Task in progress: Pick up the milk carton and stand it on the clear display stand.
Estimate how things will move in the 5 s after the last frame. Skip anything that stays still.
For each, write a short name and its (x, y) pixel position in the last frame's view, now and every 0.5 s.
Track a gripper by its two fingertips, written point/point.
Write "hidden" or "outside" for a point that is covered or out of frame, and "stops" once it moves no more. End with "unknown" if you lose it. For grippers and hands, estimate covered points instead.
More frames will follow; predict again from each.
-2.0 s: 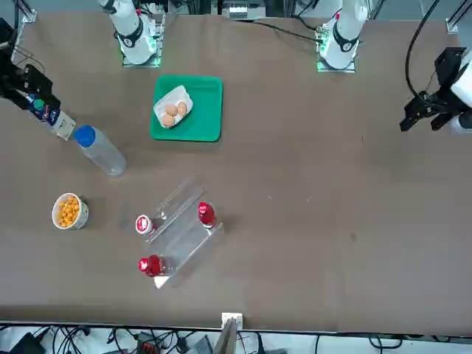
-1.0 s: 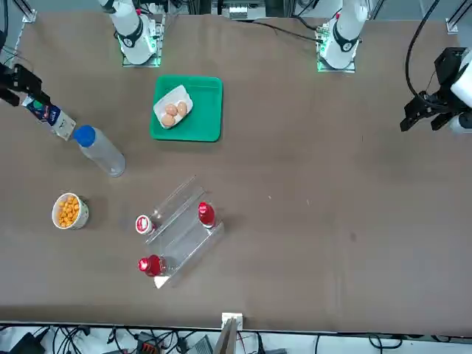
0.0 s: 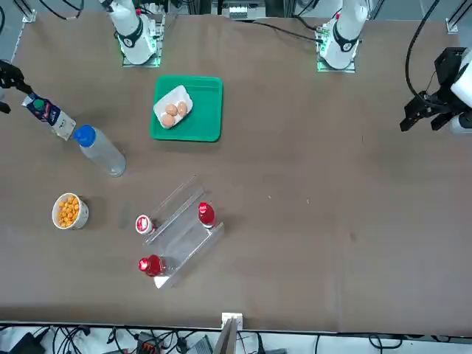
blue and white milk carton: (50, 117) (50, 117) (50, 117) (50, 117) (50, 117) (50, 117) (50, 117) (50, 117) (49, 117) (49, 118) (37, 129)
left gripper: (32, 93)/(9, 112) (43, 89)/(24, 110) (42, 88)/(26, 110) (45, 91)/(30, 114) (45, 92)/(32, 115) (44, 92)/(34, 116) (48, 94)/(40, 118) (48, 99)/(41, 118) (47, 100)/(40, 119) (46, 101)/(39, 120) (35, 110)/(26, 130)

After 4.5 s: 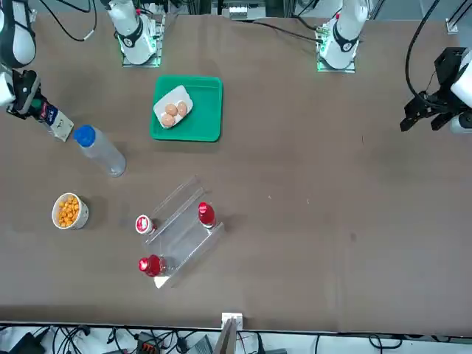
blue and white milk carton: (49, 118) (37, 129) (26, 139) (29, 157) (51, 184) (83, 190) (115, 196) (138, 195) (149, 201) (157, 209) (165, 213)
left gripper: (46, 101)/(39, 120) (35, 110)/(26, 130) (23, 118)/(12, 139) (28, 136)/(13, 157) (52, 165)/(32, 184) (84, 171)/(66, 191) (117, 178)/(100, 197) (141, 178)/(125, 197) (152, 184)/(136, 202) (160, 192)/(145, 210) (167, 196)/(153, 214)

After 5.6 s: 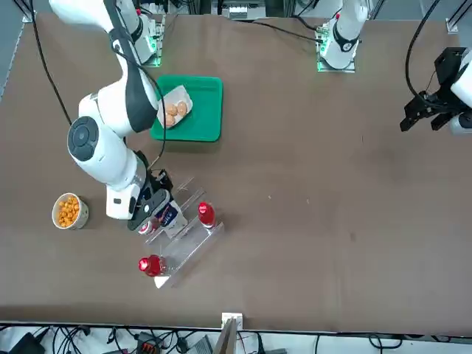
left gripper: (171, 198)/(158, 216) (172, 201)/(157, 219) (171, 204)/(155, 223) (169, 210)/(147, 232) (151, 215)/(128, 234) (106, 190)/(76, 204) (69, 155)/(36, 164) (43, 126)/(11, 131) (34, 113)/(1, 115) (33, 103)/(1, 105) (44, 98)/(13, 102)

